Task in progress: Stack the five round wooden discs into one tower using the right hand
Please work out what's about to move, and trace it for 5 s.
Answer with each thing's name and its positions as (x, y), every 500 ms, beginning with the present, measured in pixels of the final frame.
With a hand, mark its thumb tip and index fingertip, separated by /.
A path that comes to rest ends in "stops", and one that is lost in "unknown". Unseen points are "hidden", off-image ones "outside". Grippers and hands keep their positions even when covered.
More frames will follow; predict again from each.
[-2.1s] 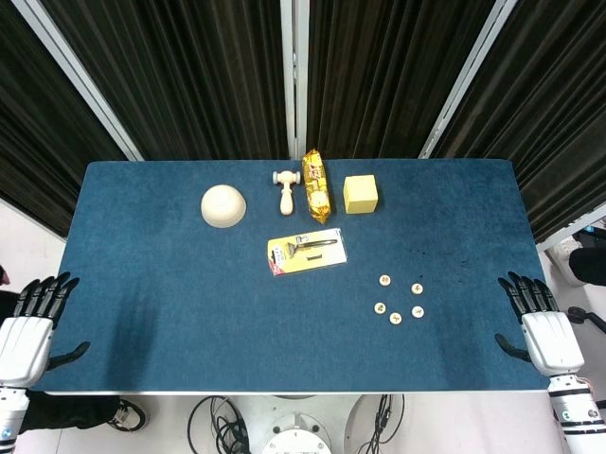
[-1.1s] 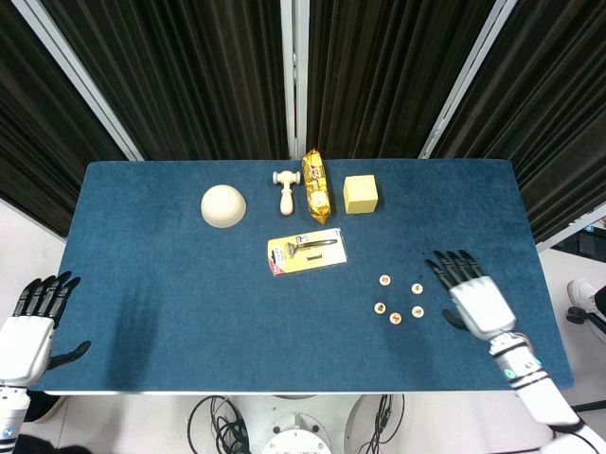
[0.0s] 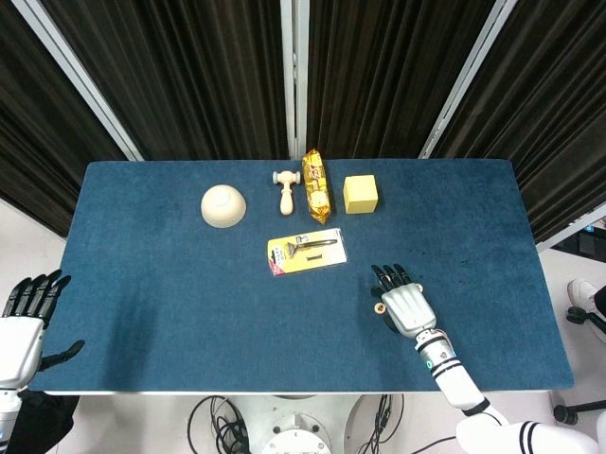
round wooden disc: (380, 308) (387, 310) (398, 313) stops
right robot hand: (384, 315)/(373, 293) (391, 316)/(385, 302) (403, 319)/(396, 305) (404, 322)/(398, 307) (404, 323)/(397, 308) (403, 323)/(396, 309) (405, 323)/(395, 304) (416, 322)/(406, 300) (421, 320)/(412, 301) stops

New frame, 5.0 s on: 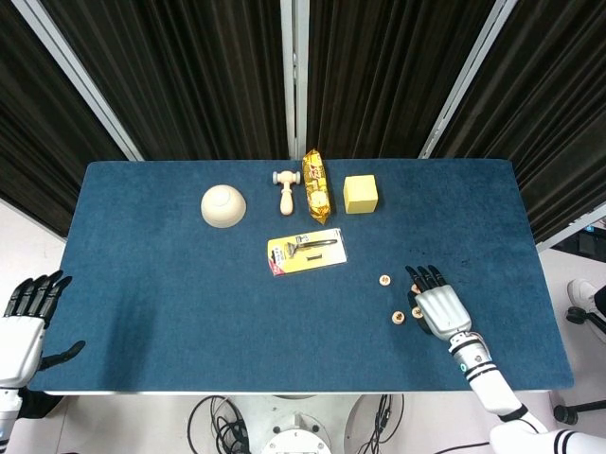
round wooden disc: (418, 312) (411, 313) (405, 317) (403, 316) stops
right robot hand: (419, 319)/(414, 305) (413, 321)/(407, 306) (407, 325)/(400, 309) (404, 323)/(397, 308) (403, 321)/(396, 305) (403, 318)/(393, 298) (400, 298)/(389, 272) (388, 288)/(379, 266) (387, 288)/(381, 272) (389, 288)/(383, 274) (395, 288)/(389, 274)

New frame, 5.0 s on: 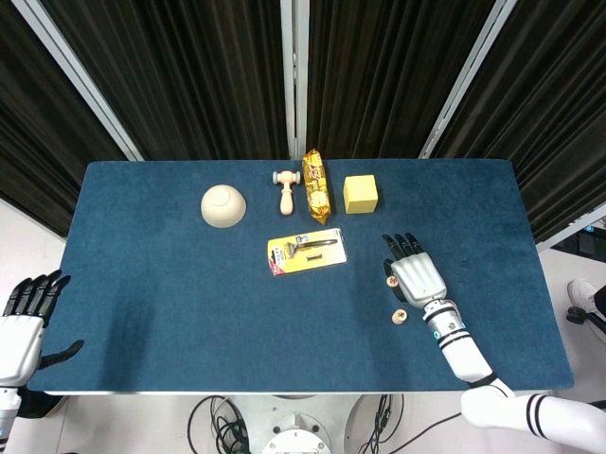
round wooden disc: (393, 281) (404, 306) (402, 313) stops
round wooden disc: hidden hidden hidden hidden hidden (417, 288) (417, 288) (417, 288) (417, 288) (415, 289) (408, 298)
right robot hand: (395, 288)/(389, 274) (408, 313)/(400, 299) (406, 320)/(397, 306) (405, 321)/(396, 306) (410, 319)/(400, 300) (437, 305)/(423, 275) (426, 302)/(415, 273) (420, 296)/(412, 277) (419, 296)/(415, 282) (418, 297)/(413, 282) (411, 305)/(405, 291)

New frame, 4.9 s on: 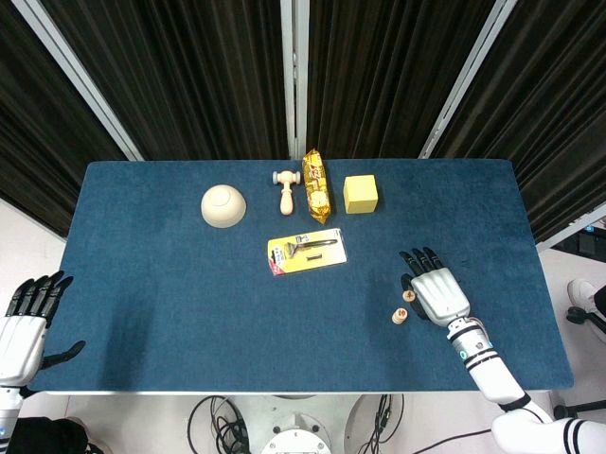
round wooden disc: (409, 296) (405, 308) (402, 313) stops
right robot hand: (412, 303)/(406, 288) (409, 314)/(401, 301) (407, 319)/(398, 306) (407, 319)/(398, 306) (411, 320)/(400, 303) (420, 322)/(404, 296) (422, 319)/(407, 301) (418, 316)/(402, 303) stops

